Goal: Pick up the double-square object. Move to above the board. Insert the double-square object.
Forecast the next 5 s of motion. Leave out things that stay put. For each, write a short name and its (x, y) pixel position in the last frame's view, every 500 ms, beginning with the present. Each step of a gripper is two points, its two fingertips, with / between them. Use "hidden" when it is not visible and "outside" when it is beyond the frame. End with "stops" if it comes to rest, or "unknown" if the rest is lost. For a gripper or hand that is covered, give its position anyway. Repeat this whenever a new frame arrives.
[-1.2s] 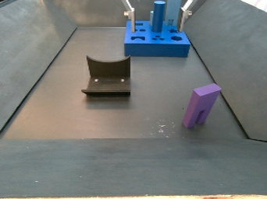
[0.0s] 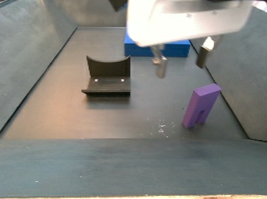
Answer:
purple double-square block: (201, 106) (201, 106) (201, 106) (200, 105) (199, 104) (200, 101) (205, 87) (214, 63) (223, 36) hidden hidden
gripper: (166, 76)/(200, 68) (185, 93)/(217, 83) (186, 107)/(218, 95) (196, 105)/(210, 99) (195, 105)/(210, 100) (193, 102)/(208, 97) (200, 84)/(215, 80) (208, 59)/(224, 54) (219, 27)/(236, 23) outside outside

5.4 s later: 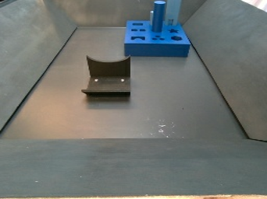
purple double-square block: hidden hidden hidden hidden hidden hidden hidden (139, 10) (139, 13) (139, 18) (139, 20)
gripper: outside outside outside outside outside outside outside (133, 5)/(143, 5) (135, 8)/(145, 8) (135, 12)/(145, 12) (135, 19)/(145, 19)

